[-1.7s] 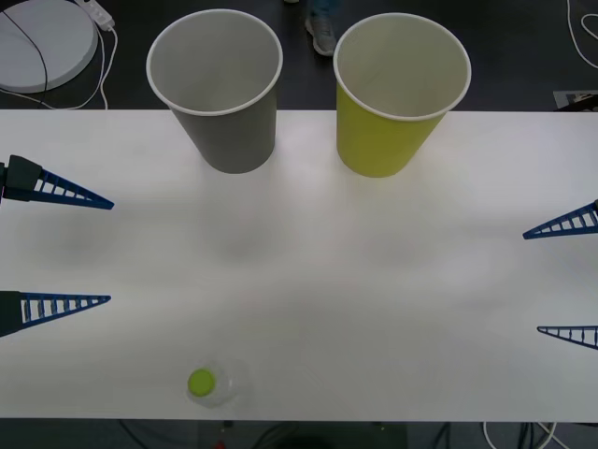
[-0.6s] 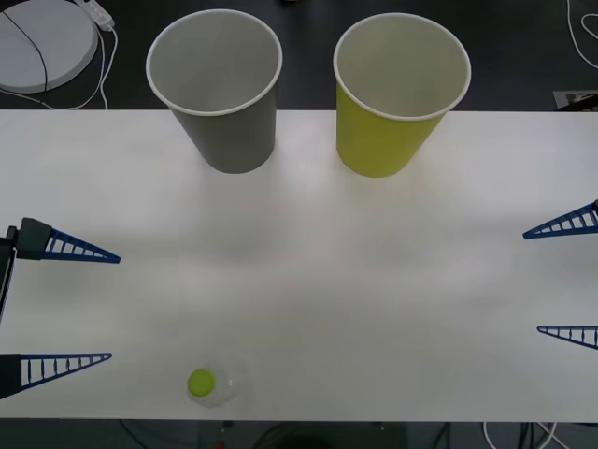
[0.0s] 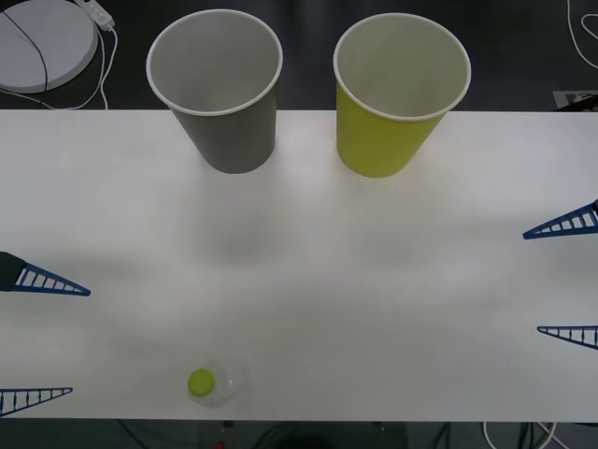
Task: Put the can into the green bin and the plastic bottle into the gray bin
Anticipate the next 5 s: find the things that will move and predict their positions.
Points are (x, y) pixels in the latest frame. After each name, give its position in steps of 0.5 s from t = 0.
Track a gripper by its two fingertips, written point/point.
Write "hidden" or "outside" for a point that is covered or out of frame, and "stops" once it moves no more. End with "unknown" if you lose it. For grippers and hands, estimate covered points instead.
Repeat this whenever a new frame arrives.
clear plastic bottle with green cap: (214, 384) (214, 384) (214, 384) (214, 384) (214, 384) (214, 384) (214, 384) (214, 383) (217, 378) (217, 371) (202, 351)
robot's left gripper: (70, 386)/(89, 296) (73, 415)/(91, 324) (104, 428)/(118, 339) (145, 431)/(153, 345) (181, 427)/(182, 344) (213, 420)/(210, 340) (232, 422)/(228, 343) (236, 404)/(234, 357) (236, 385)/(235, 375) (241, 379)/(241, 369) (227, 357)/(226, 347)

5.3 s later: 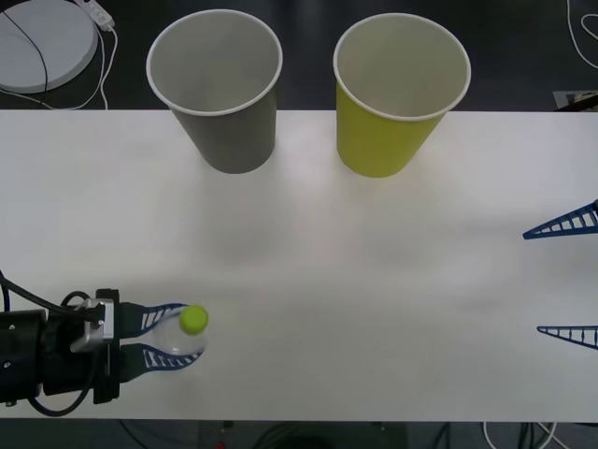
clear plastic bottle with green cap: (179, 333) (130, 299) (85, 261) (50, 225) (25, 188) (11, 152) (4, 124) (5, 105) (22, 87) (36, 62) (61, 41)
robot's left gripper: (203, 338)/(203, 329) (158, 294)/(157, 285) (117, 251)/(114, 243) (81, 218)/(78, 211) (55, 171)/(52, 164) (41, 141)/(37, 134) (30, 112)/(25, 106) (34, 97)/(29, 91) (57, 75)/(53, 70) (74, 57)/(70, 51) (98, 38)/(94, 32)

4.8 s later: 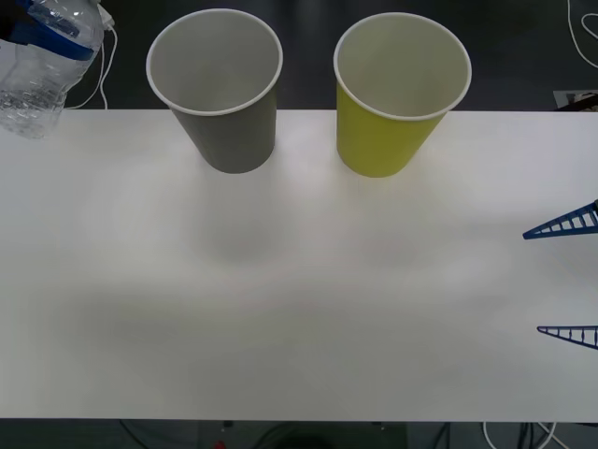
clear plastic bottle with green cap: (50, 51) (76, 26) (113, 15) (151, 6) (187, 3) (206, 36) (206, 110) stops
robot's left gripper: (89, 49)/(85, 43) (110, 27)/(106, 21) (141, 10)/(137, 4) outside outside outside (255, 4)/outside (240, 26)/outside (203, 61)/(177, 14) (169, 93)/(153, 43) (173, 124)/(161, 73)

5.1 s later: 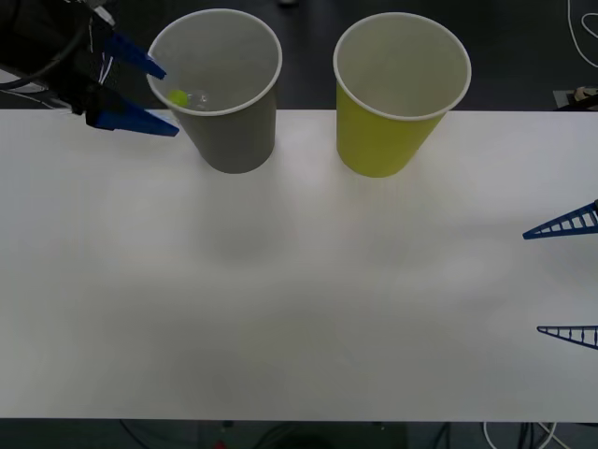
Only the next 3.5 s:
robot's left gripper: (174, 133)/(164, 81) (158, 169)/(156, 113) (154, 196)/(155, 135) (143, 233)/(145, 165) (117, 269)/(123, 193) (98, 302)/(109, 218) (86, 319)/(101, 232) (86, 318)/(101, 229)

